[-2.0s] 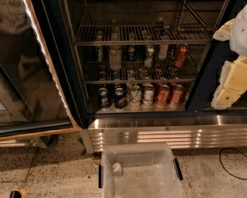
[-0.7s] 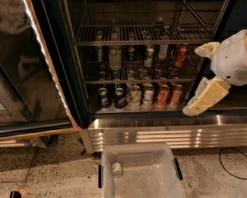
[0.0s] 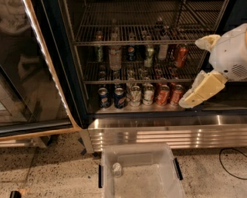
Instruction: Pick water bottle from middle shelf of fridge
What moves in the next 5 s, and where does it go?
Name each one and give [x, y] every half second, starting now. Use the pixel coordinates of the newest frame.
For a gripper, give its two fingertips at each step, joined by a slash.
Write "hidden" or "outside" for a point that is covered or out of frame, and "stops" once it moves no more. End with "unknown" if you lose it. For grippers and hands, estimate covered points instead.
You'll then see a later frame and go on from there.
robot gripper: [181, 104]/[196, 43] [166, 97]/[188, 44] [146, 90]/[176, 48] [142, 85]/[175, 48] [135, 84]/[170, 52] [130, 82]/[165, 57] [126, 78]/[160, 58] [124, 78]/[159, 58] [120, 76]/[153, 58] [114, 72]/[147, 57] [108, 68]/[140, 55]

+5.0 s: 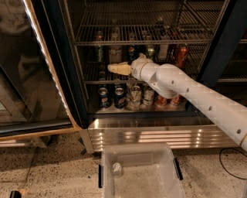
robot gripper: [108, 68]/[140, 55] [105, 65]/[137, 53] [103, 63]/[135, 52] [103, 59]/[133, 49] [102, 58]/[132, 48] [102, 54]/[129, 47] [103, 52]/[128, 46] [102, 52]/[127, 46] [104, 52]/[126, 46] [106, 51]/[124, 47] [107, 50]/[122, 48]

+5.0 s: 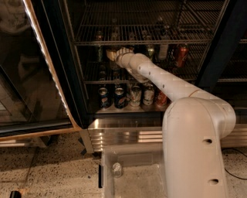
clear plastic water bottle: [115, 52] [118, 52] [118, 54] [118, 56] [118, 58] [117, 59] [117, 60] [115, 61] [112, 62] stops
robot gripper: [107, 50]/[122, 48] [110, 51]/[125, 48] [111, 52]/[126, 50] [111, 54]/[126, 52] [110, 56]/[125, 54] [109, 57]/[125, 55] [108, 58]/[124, 56] [107, 59]/[123, 56] [103, 61]/[120, 58] stops

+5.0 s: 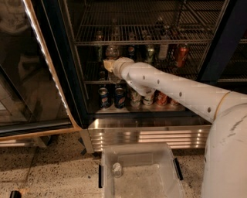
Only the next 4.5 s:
clear plastic water bottle: [113, 63] [114, 64] [113, 67] [113, 67] [113, 69] [114, 71] [114, 70] [115, 69] stops
robot gripper: [104, 61]/[121, 58] [104, 62]/[121, 59] [103, 64]/[120, 61] [103, 65]/[121, 62] [103, 67]/[121, 64] [104, 69]/[122, 66] [104, 68]/[122, 65] [105, 67]/[123, 64] stops

